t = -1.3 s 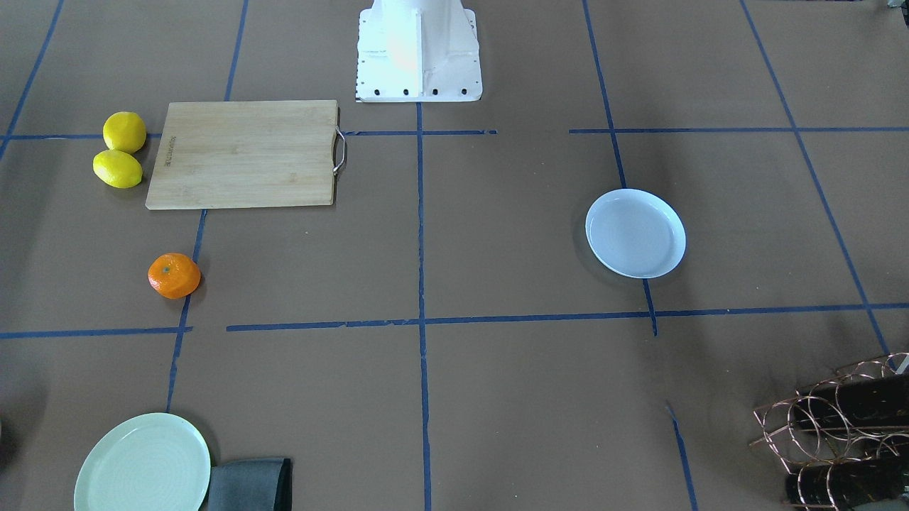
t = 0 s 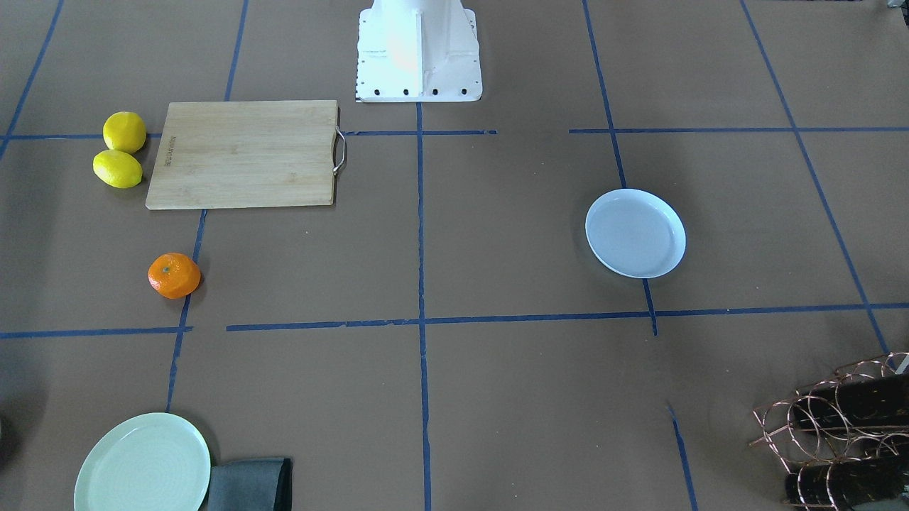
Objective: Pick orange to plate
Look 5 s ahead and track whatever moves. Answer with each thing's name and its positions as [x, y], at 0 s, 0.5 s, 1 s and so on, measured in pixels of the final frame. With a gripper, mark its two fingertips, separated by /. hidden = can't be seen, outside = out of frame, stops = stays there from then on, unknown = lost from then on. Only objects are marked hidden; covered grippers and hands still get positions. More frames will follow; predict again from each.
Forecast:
light blue plate: [635, 233] [635, 233] [635, 233] [635, 233] [635, 233] [635, 233] [635, 233] [635, 234] [625, 242] [609, 247] [565, 247]
robot's left gripper: outside [891, 249]/[835, 237] [790, 241]/[742, 243] [722, 234]/[681, 241] [702, 232]/[666, 239] [696, 233]/[666, 239] [687, 234]/[666, 237] [681, 233]/[667, 236] [688, 222]/[687, 222] [718, 220]/[717, 220] [605, 232]/[603, 232]

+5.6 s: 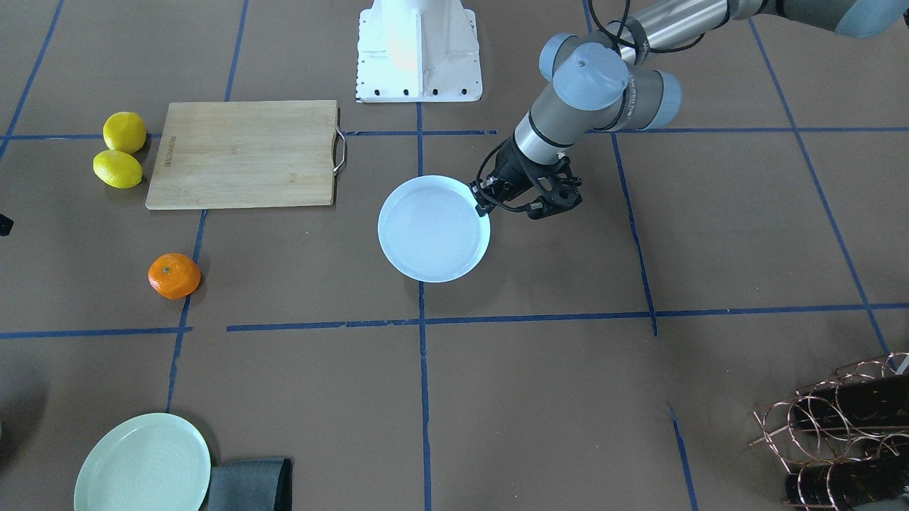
orange: [173, 275] [173, 275] [173, 275] [173, 275] [173, 275] [173, 275] [173, 275] [175, 275] [185, 274] [195, 273] [221, 268]
robot's left gripper: [481, 213]/[480, 213] [463, 217]/[462, 217] [468, 220]/[466, 220] [503, 223]/[471, 229] [535, 232]/[494, 239] [552, 236]/[511, 244] [561, 240]/[521, 249] [564, 242]/[524, 250] [565, 241]/[526, 250] [572, 242]/[533, 251] [614, 241]/[572, 245]
robot's right gripper: [7, 231]/outside [48, 236]/outside [65, 237]/[4, 245] [121, 242]/[60, 249] [168, 252]/[108, 259] [187, 272]/[129, 278] [195, 277]/[140, 284] [203, 273]/[149, 280] [206, 275]/[153, 281] [211, 277]/[168, 283] [241, 269]/[197, 277]

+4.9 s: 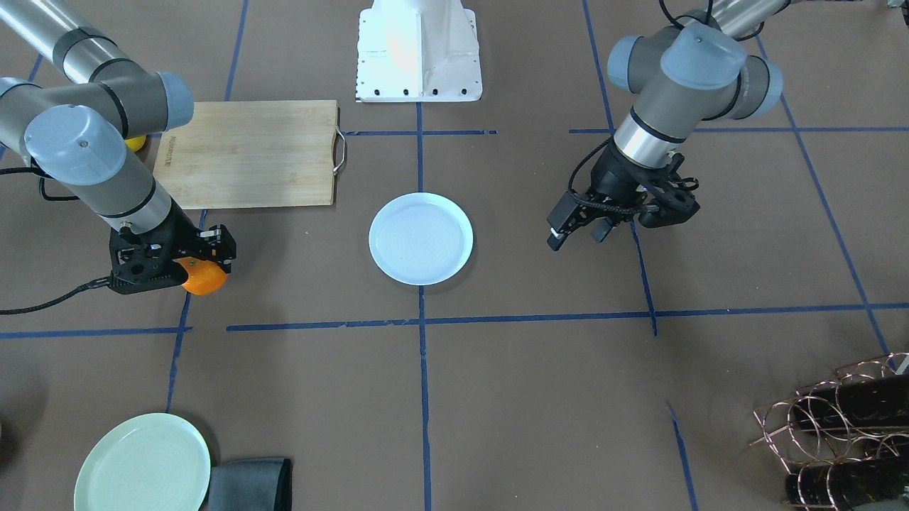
orange: [202, 273] [270, 256] [338, 240] [399, 227] [420, 240] stops
robot's left gripper: [594, 240]/[553, 247] [699, 244]/[652, 245] [830, 232]/[768, 230] [887, 222]/[820, 213] outside/[847, 207] outside/[853, 203] outside/[867, 200] outside outside outside outside
robot's right gripper: [228, 271]/[184, 279] [296, 258]/[252, 263] [364, 234]/[321, 241] [423, 226]/[382, 233] [441, 239]/[403, 244] [449, 231]/[399, 237] [408, 216]/[350, 219] [273, 222]/[207, 231] [124, 235]/[51, 250] outside outside

